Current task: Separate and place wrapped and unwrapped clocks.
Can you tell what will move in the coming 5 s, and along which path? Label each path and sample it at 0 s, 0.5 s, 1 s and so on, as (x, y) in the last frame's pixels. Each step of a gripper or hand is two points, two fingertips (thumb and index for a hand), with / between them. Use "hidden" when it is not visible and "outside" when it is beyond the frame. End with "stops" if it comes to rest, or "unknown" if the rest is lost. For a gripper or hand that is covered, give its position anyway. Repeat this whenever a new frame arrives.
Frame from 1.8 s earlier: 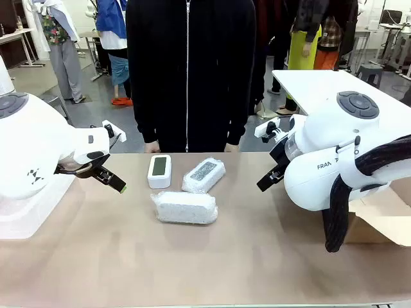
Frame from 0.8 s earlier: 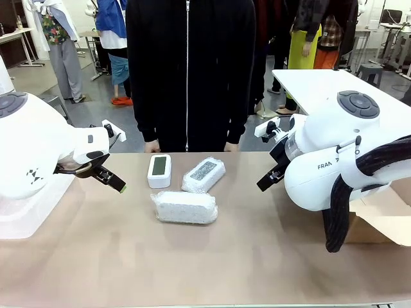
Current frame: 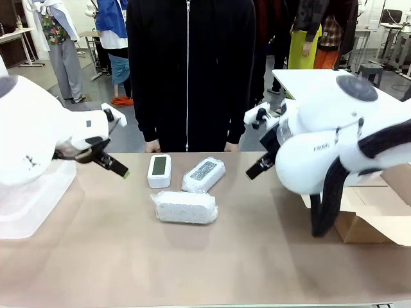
hand on the left: (158, 153)/(153, 156) (159, 153)/(153, 156) (159, 153)/(153, 156) (159, 153)/(153, 156) (159, 152)/(153, 156) (166, 147)/(158, 155) (178, 140)/(167, 153) (190, 132)/(175, 152) (189, 126)/(174, 148) (185, 121)/(170, 143) (183, 120)/(168, 142)
hand on the right: (226, 154)/(231, 158) (226, 154)/(231, 158) (226, 154)/(231, 158) (226, 154)/(231, 158) (226, 154)/(231, 158) (229, 153)/(233, 157) (234, 152)/(238, 155) (239, 151)/(243, 153) (235, 151)/(239, 153) (229, 151)/(234, 154) (226, 151)/(231, 154)
robot's left gripper: (126, 173)/(104, 161) (89, 144)/(72, 132) (57, 129)/(45, 114) (63, 137)/(52, 120) stops
robot's right gripper: (269, 159)/(249, 174) (293, 125)/(282, 146) (318, 104)/(309, 124) (316, 111)/(311, 131) (316, 111)/(310, 131) (317, 111)/(311, 131) (317, 111)/(311, 131) (317, 111)/(311, 131) (317, 111)/(311, 131) (293, 113)/(289, 135) (198, 145)/(187, 170)

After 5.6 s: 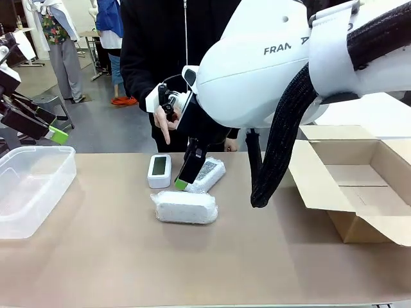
long bubble-wrapped white clock: (185, 207) (185, 207) (185, 207) (185, 207) (185, 207) (185, 207) (185, 208) (185, 208) (184, 208) (179, 177) (183, 137)
hand on the left: (180, 121)/(168, 144) (181, 121)/(170, 144) (182, 123)/(170, 144) (183, 124)/(170, 145) (183, 124)/(170, 145) (183, 124)/(170, 145) (183, 124)/(170, 145) (182, 124)/(170, 145) (169, 77)/(164, 84) (159, 114)/(154, 122) (157, 150)/(152, 154)
robot's right gripper: (189, 158)/(179, 185) (188, 163)/(180, 187) (190, 180)/(184, 203) (190, 185)/(184, 210) (190, 184)/(185, 207) (186, 192)/(181, 214) (188, 197)/(182, 218) (190, 203)/(186, 215) (189, 206)/(187, 211) (184, 176)/(180, 188) (190, 131)/(185, 145)

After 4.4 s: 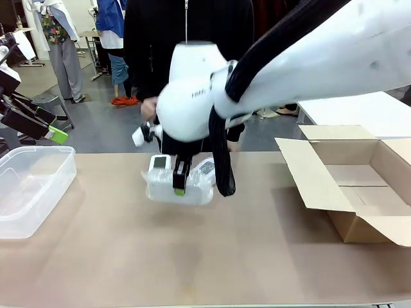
long bubble-wrapped white clock: (179, 187) (182, 138) (184, 134) (183, 134) (183, 134) (245, 113) (304, 107) (342, 150) (348, 163) (351, 173) (349, 182)
hand on the left: (159, 105)/(155, 114) (157, 150)/(152, 154) (157, 151)/(152, 155) (157, 151)/(152, 155) (157, 151)/(152, 155) (159, 151)/(154, 154) stops
robot's right gripper: (184, 186)/(180, 198) (189, 137)/(184, 151) (192, 130)/(187, 143) (191, 130)/(186, 144) (190, 130)/(186, 144) (213, 108)/(205, 119) (325, 107)/(310, 111) (349, 149)/(331, 150) (357, 159)/(340, 159) (360, 171)/(343, 170) (362, 172)/(338, 172)

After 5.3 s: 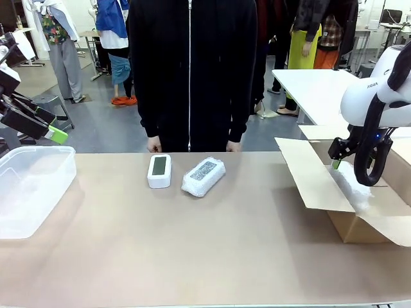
hand on the right: (227, 152)/(232, 155) (227, 152)/(232, 155) (227, 152)/(232, 155) (226, 152)/(231, 155) (226, 152)/(231, 155) (226, 152)/(231, 155) (226, 152)/(231, 155) (226, 152)/(231, 155) (226, 152)/(231, 155) (225, 137)/(230, 139) (220, 110)/(226, 112)
robot's right gripper: (366, 167)/(337, 167) (381, 137)/(348, 138) (402, 96)/(363, 96) (402, 94)/(362, 94) (405, 92)/(365, 92) (405, 92)/(365, 92) (402, 92)/(363, 92) (290, 86)/(264, 96) (279, 120)/(265, 141) (281, 118)/(268, 140) (281, 118)/(269, 139)

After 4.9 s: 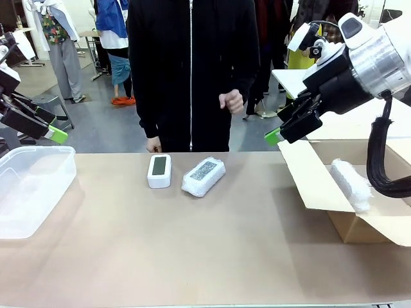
hand on the right: (222, 107)/(228, 105) (213, 123)/(218, 141) (213, 122)/(220, 141) (216, 120)/(222, 139) outside outside outside outside outside outside outside
robot's right gripper: (281, 118)/(269, 139) (281, 118)/(269, 139) (281, 118)/(269, 139) (281, 118)/(269, 139) (248, 110)/(243, 135) (195, 129)/(206, 152) (200, 146)/(217, 167) (198, 146)/(216, 166) (200, 159)/(215, 176) stops

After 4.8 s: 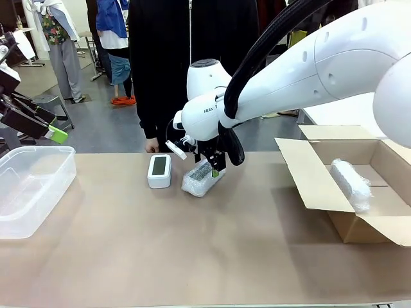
bubble-wrapped clock with dark display: (204, 176) (204, 176) (204, 176) (204, 176) (203, 176) (198, 151) (199, 127) (204, 126) stops
robot's right gripper: (199, 161)/(215, 175) (197, 163)/(213, 177) (198, 167)/(214, 179) (198, 170)/(213, 180) (202, 174)/(209, 179) (194, 145)/(210, 156) (194, 120)/(213, 133) (199, 115)/(221, 130) stops

